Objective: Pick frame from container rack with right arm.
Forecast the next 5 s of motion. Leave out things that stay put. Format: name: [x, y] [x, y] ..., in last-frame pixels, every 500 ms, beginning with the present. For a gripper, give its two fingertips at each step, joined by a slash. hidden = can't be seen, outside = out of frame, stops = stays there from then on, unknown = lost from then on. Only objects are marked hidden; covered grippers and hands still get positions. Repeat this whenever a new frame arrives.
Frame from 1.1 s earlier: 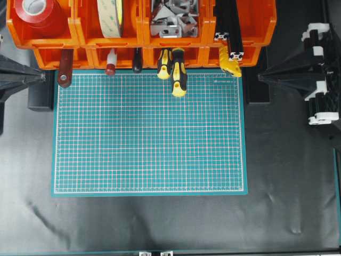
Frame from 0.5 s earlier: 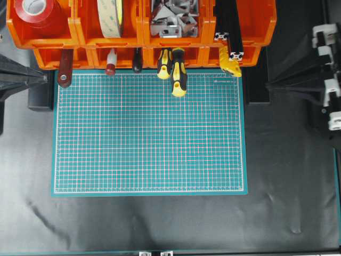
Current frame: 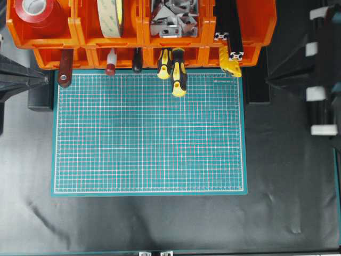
black aluminium extrusion frame: [233, 28] [233, 28] [233, 28] [233, 28] [233, 28] [238, 38] [244, 56] [217, 140] [199, 174] [174, 141] [165, 126]
robot's left gripper: [43, 72]/[43, 76] [43, 73]/[43, 78] [44, 74]/[43, 78] [44, 74]/[44, 79] [45, 75]/[45, 79] [42, 72]/[42, 76] [41, 71]/[40, 75] [33, 68]/[33, 72] [26, 64]/[26, 69] stops
robot's right gripper: [268, 87]/[268, 79] [258, 78]/[259, 72] [245, 100]/[252, 67] [229, 78]/[239, 44] [225, 69]/[233, 38] [227, 62]/[230, 49] [240, 87]/[246, 76] [223, 180]/[222, 174] [219, 204]/[212, 199] [187, 162]/[180, 154] [177, 149]/[169, 141]

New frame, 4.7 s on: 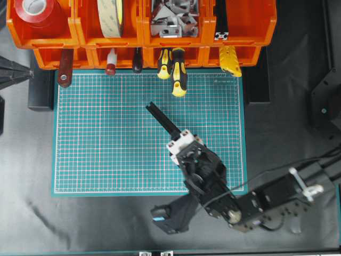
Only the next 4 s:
black aluminium extrusion frame: [166, 123] [165, 128] [169, 131] [173, 134] stops
robot's left gripper: [25, 63]/[24, 68] [25, 63]/[24, 68] [23, 63]/[23, 68] [24, 63]/[23, 68] [22, 63]/[21, 68] [16, 61]/[15, 66] [12, 58]/[11, 63] [15, 62]/[15, 66] [12, 61]/[12, 65]
robot's right gripper: [179, 147]/[172, 139] [177, 152]/[169, 143] [181, 166]/[168, 148] [184, 173]/[169, 148] [185, 176]/[187, 139] [212, 157]/[218, 111] [272, 109]/[273, 65] [292, 99]/[291, 58] [291, 97]/[292, 57]

